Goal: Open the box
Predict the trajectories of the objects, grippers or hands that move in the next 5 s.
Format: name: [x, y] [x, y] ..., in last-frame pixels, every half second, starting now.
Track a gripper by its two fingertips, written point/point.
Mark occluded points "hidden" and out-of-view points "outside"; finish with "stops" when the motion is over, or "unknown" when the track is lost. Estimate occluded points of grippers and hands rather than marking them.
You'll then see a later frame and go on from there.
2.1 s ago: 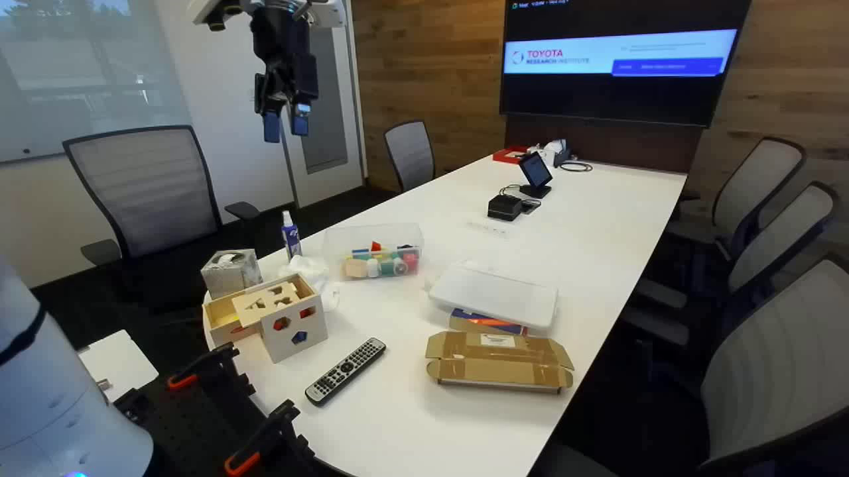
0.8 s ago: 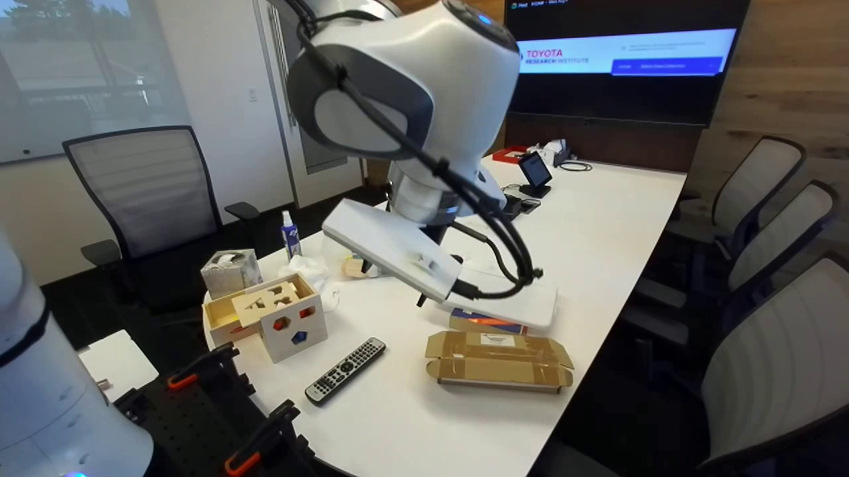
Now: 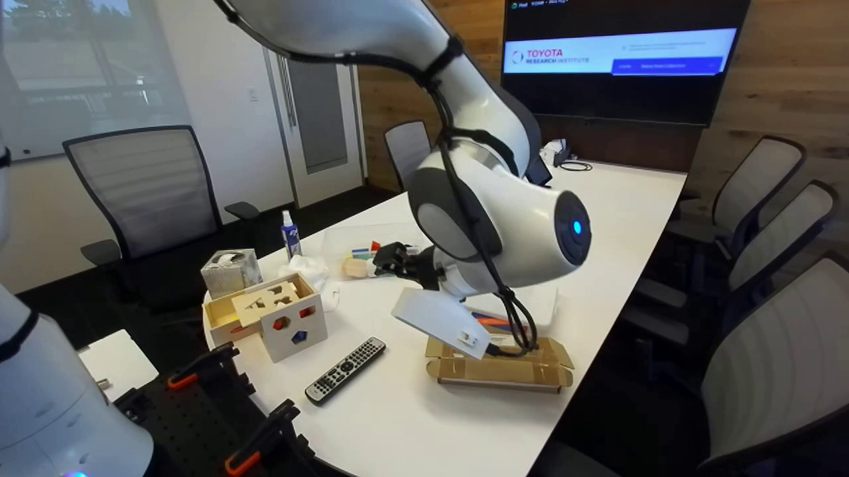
gripper: [420, 296]/[380, 274] [464, 348]/[430, 324] [495, 364]/[466, 333] [511, 374]/[485, 338] [512, 386]/[489, 347] [512, 388]/[491, 348] [508, 385]/[489, 344] [502, 387]/[485, 346] [497, 391]/[481, 350] [490, 381]/[478, 353] [485, 368]/[481, 359]

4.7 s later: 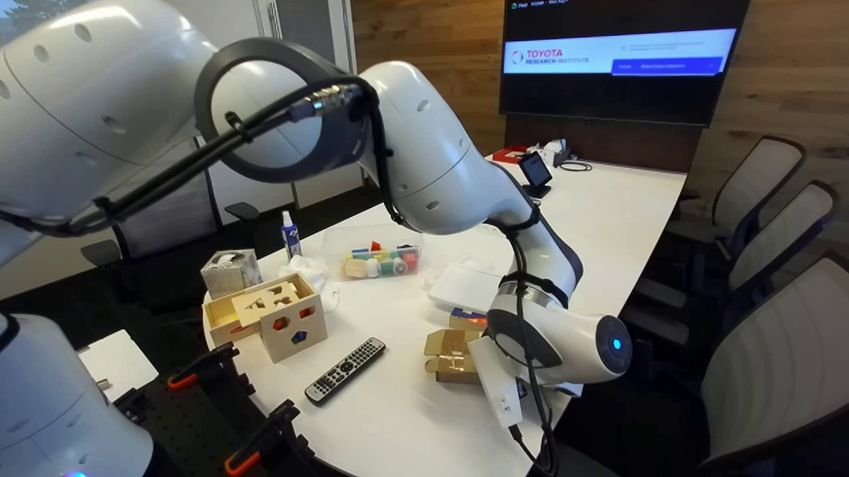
brown cardboard box: [497, 359] [497, 358] [482, 348] [460, 343] [419, 355] [407, 355] stops
white foam sheet: hidden [494, 360] [475, 338] [448, 322] [398, 336] [384, 338] [384, 339] [389, 341] stops
blue and orange carton: [487, 325] [487, 325] hidden hidden [463, 309] stops
gripper: [487, 377]/[479, 357] [484, 357]/[481, 351] [470, 322]/[466, 318] [444, 313]/[440, 310] [392, 317]/[388, 314] [370, 317]/[367, 315] [367, 326]/[363, 323] [372, 333]/[368, 331] [374, 338]/[370, 335] [374, 338]/[370, 336] [375, 335]/[360, 326]

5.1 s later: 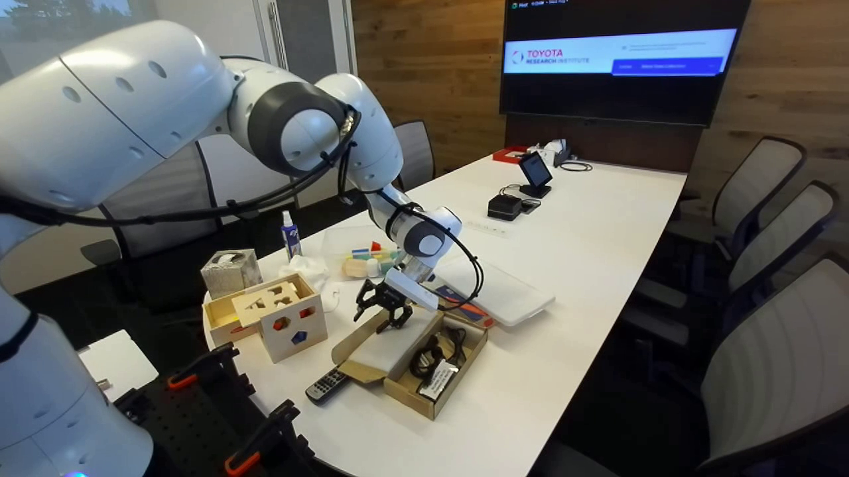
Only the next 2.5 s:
gripper: [377, 333]/[357, 322] [384, 316]/[356, 302] [379, 298]/[348, 285] [382, 280]/[347, 269] [398, 271]/[360, 265] [407, 271]/[367, 262]

